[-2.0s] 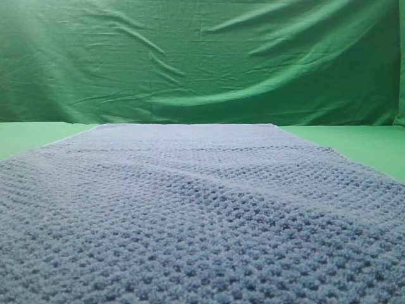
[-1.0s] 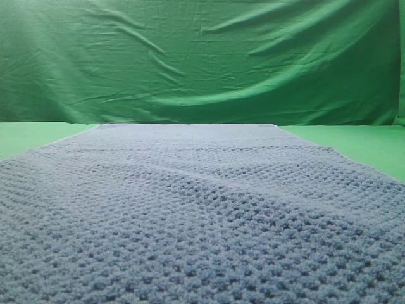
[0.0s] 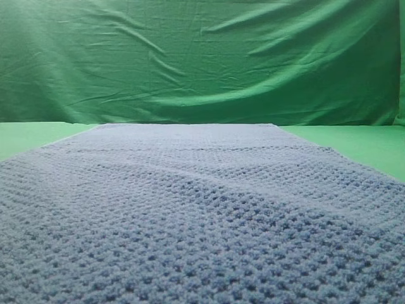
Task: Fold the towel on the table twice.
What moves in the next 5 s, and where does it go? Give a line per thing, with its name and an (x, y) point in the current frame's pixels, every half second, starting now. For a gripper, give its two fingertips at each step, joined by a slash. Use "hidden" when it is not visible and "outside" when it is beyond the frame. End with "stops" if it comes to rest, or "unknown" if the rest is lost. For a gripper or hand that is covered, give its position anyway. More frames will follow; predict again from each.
blue knitted towel: (200, 217) (200, 217) (200, 217) (200, 217) (200, 217) (200, 217) (200, 217) (200, 217) (200, 216) (194, 186) (174, 83)
left gripper: outside outside outside outside (1, 80)/(35, 76) (3, 120)/(69, 119) (3, 146)/(70, 147) (10, 152)/(73, 152) (46, 148)/(62, 151) (56, 148)/(64, 151) outside
right gripper: outside outside outside outside (326, 102)/(383, 98) (282, 141)/(347, 136) (273, 150)/(336, 146) (271, 151)/(328, 148) (282, 151)/(298, 146) (283, 151)/(293, 147) outside

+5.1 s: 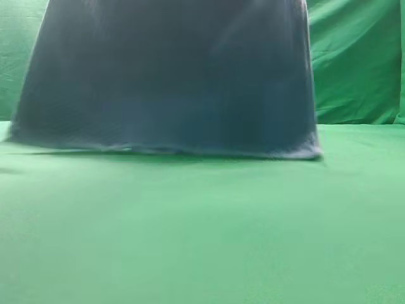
blue knitted towel: (171, 67) (188, 54) (198, 54) (190, 56) (197, 68) (202, 97) (202, 130) (205, 147) (204, 153) stops
left gripper: outside outside outside outside outside outside (24, 68)/(37, 65) (56, 107)/(67, 106) outside outside outside
right gripper: outside outside outside outside outside outside (340, 84)/(353, 80) (315, 120)/(327, 116) outside outside outside

